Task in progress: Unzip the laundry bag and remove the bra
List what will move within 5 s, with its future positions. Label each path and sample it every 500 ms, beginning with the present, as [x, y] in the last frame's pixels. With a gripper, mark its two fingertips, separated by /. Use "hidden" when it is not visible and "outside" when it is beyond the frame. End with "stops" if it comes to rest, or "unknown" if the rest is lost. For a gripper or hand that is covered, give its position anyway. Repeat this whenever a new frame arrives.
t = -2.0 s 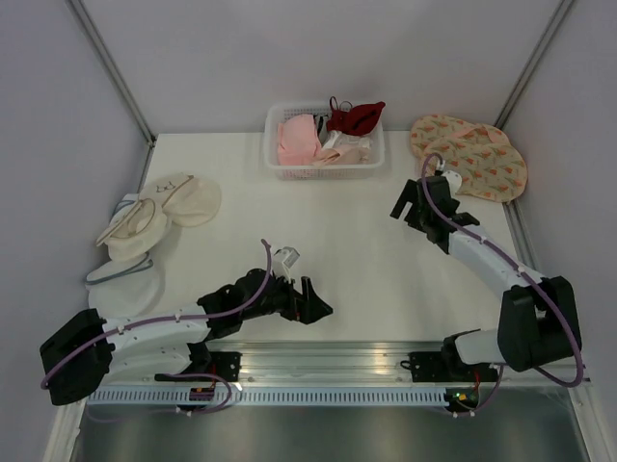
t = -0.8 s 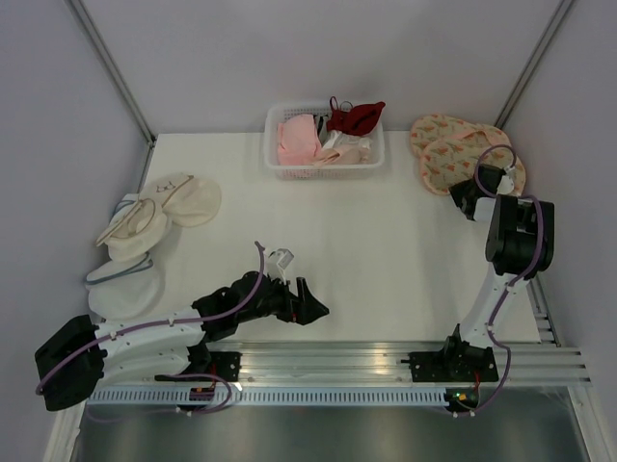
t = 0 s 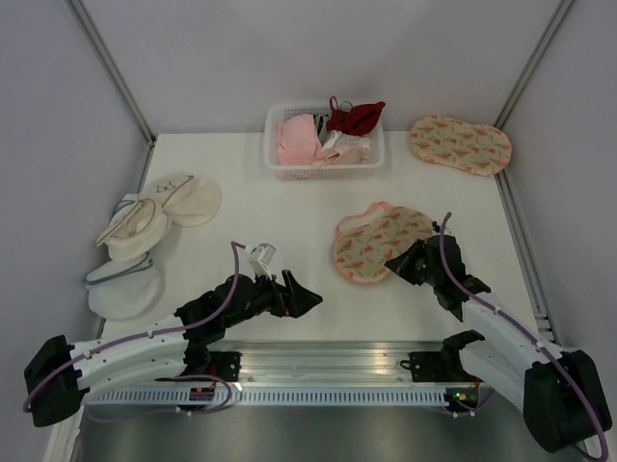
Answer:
floral mesh laundry bag with pink trim: [384, 244] [354, 256] [330, 267] [332, 268] [333, 268] [322, 269] [329, 279] [328, 277] [328, 276] [330, 275] [331, 263]
robot's left gripper: [300, 294]/[321, 297] [293, 298]/[314, 297] [294, 300]/[313, 296] [324, 310]/[324, 310] [312, 308]/[312, 308] [294, 285]/[294, 285] [298, 260]/[298, 260] [300, 287]/[317, 284] [309, 294]/[326, 290] [327, 291]/[327, 291] [329, 271]/[329, 271]
robot's right gripper: [386, 264]/[386, 264] [340, 283]/[346, 285] [336, 273]/[346, 272] [382, 255]/[382, 255] [375, 261]/[375, 261] [358, 284]/[358, 284] [336, 319]/[336, 319] [343, 311]/[343, 311] [347, 314]/[347, 314] [353, 308]/[354, 308] [350, 314]/[363, 308]

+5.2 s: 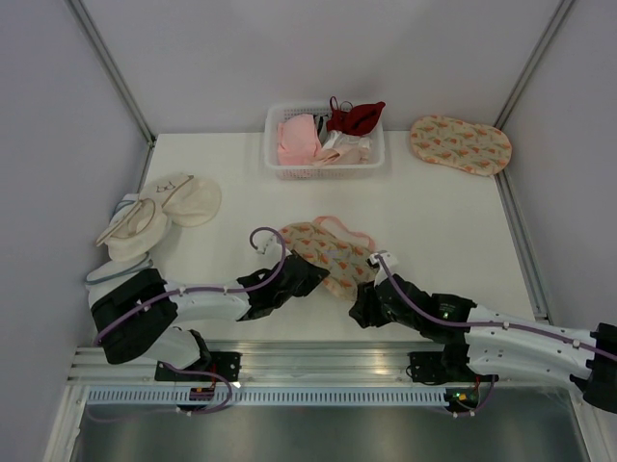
floral mesh laundry bag with pink trim: [331, 258] [326, 256] [324, 260] [324, 263] [327, 261] [328, 254] [321, 255] [323, 258] [330, 253] [347, 249] [355, 253]
robot's left gripper: [327, 271]/[327, 271] [325, 271]/[325, 271] [326, 274]/[326, 274] [311, 282]/[311, 282] [329, 271]/[329, 271] [299, 277]/[321, 271] [293, 300]/[310, 288] [305, 292]/[305, 292] [298, 292]/[298, 292] [322, 263]/[327, 262] [291, 279]/[310, 268]
robot's right gripper: [350, 313]/[363, 308] [344, 302]/[356, 299] [355, 292]/[355, 292] [363, 303]/[363, 303] [356, 311]/[356, 311] [348, 304]/[348, 304] [317, 316]/[317, 316] [319, 315]/[319, 315] [351, 305]/[351, 305] [359, 302]/[359, 302] [335, 297]/[335, 297]

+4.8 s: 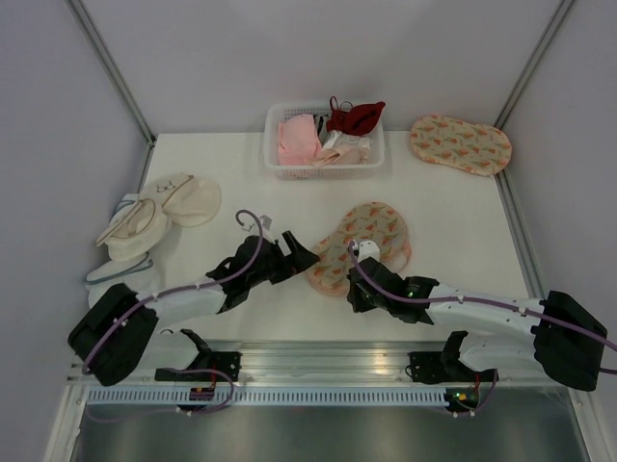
floral mesh laundry bag with pink trim: [362, 248] [345, 261] [347, 276] [333, 267] [355, 268] [345, 274] [336, 289] [326, 288] [320, 273] [333, 254] [339, 252]
robot's left gripper: [296, 268]/[318, 258] [291, 300]/[307, 286] [299, 291]/[299, 291] [286, 285]/[286, 285] [293, 258]/[309, 250] [286, 281]/[304, 268] [296, 292]/[307, 282] [297, 281]/[297, 281] [284, 275]/[284, 275] [305, 242]/[305, 242] [296, 258]/[313, 248]
robot's right gripper: [348, 298]/[348, 298] [312, 307]/[312, 307] [311, 317]/[311, 317] [343, 304]/[343, 304] [350, 294]/[350, 294] [334, 296]/[334, 296] [312, 312]/[312, 312] [316, 313]/[316, 313] [338, 331]/[338, 331] [363, 305]/[363, 305] [347, 304]/[347, 304]

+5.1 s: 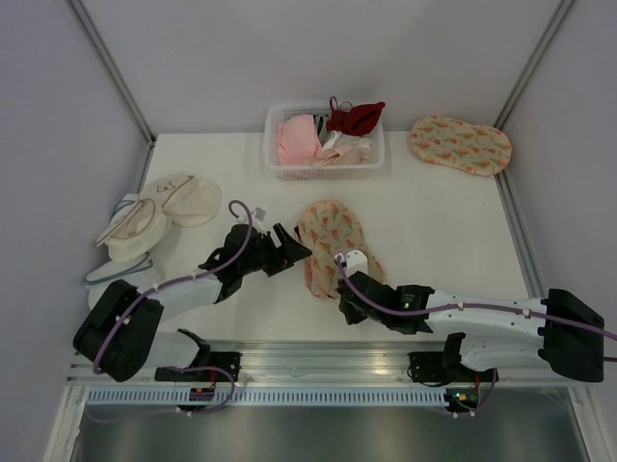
floral mesh laundry bag with pink trim: [339, 251] [331, 257] [329, 258] [323, 259] [318, 260] [326, 262] [332, 261] [335, 261] [334, 261] [332, 263] [330, 267]
black bra: [336, 253] [329, 259] [327, 259] [321, 261] [317, 262] [324, 264] [329, 264] [331, 264] [331, 264] hidden [327, 272]
robot's left gripper: [294, 262]/[311, 252] [310, 295]/[321, 289] [316, 290]/[316, 290] [312, 291]/[312, 291] [309, 298]/[309, 298] [299, 303]/[317, 301] [274, 292]/[295, 287] [265, 295]/[285, 286] [257, 297]/[277, 286] stops
robot's right gripper: [340, 307]/[340, 307] [321, 315]/[321, 315] [324, 320]/[324, 320] [355, 305]/[355, 305] [369, 286]/[369, 286] [377, 273]/[377, 273] [378, 262]/[405, 259] [307, 291]/[325, 274] [317, 298]/[326, 287] [316, 293]/[316, 293] [359, 241]/[359, 241]

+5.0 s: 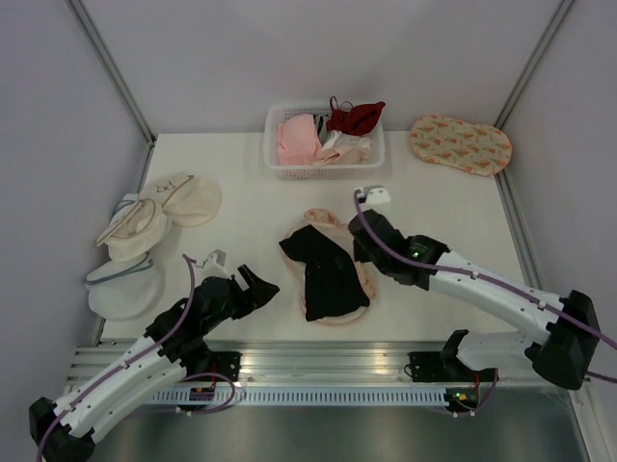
floral mesh laundry bag with pink trim: [330, 267] [360, 263] [361, 263] [358, 265] [359, 264] [359, 264] [359, 264] [359, 264] [358, 264] [351, 263] [336, 262]
black bra: [327, 272] [334, 267] [335, 267] [328, 270] [318, 194] [326, 115] [330, 127] stops
robot's right gripper: [360, 241]/[360, 241] [401, 230]/[424, 234] [346, 252]/[365, 249] [335, 261]/[335, 261] [323, 195]/[323, 195] [326, 106]/[333, 108] [364, 126]/[395, 133] [428, 238]/[458, 253] [423, 272]/[443, 284] [427, 274]/[427, 274] [365, 245]/[365, 245]

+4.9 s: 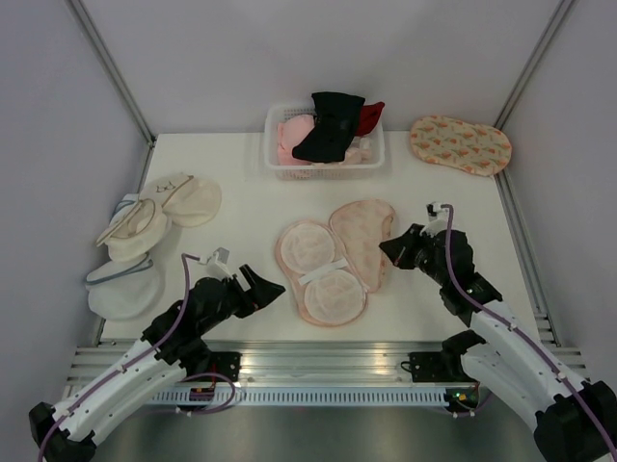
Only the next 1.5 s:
floral mesh laundry bag with pink trim: [337, 261] [322, 272] [315, 278] [316, 278]
robot's left gripper: [265, 297]/[283, 288] [264, 293]/[280, 284] [289, 278]/[301, 274] [313, 278]/[329, 274]
robot's right gripper: [380, 245]/[380, 245] [303, 339]/[309, 321] [326, 274]/[348, 254] [364, 264]/[393, 254]

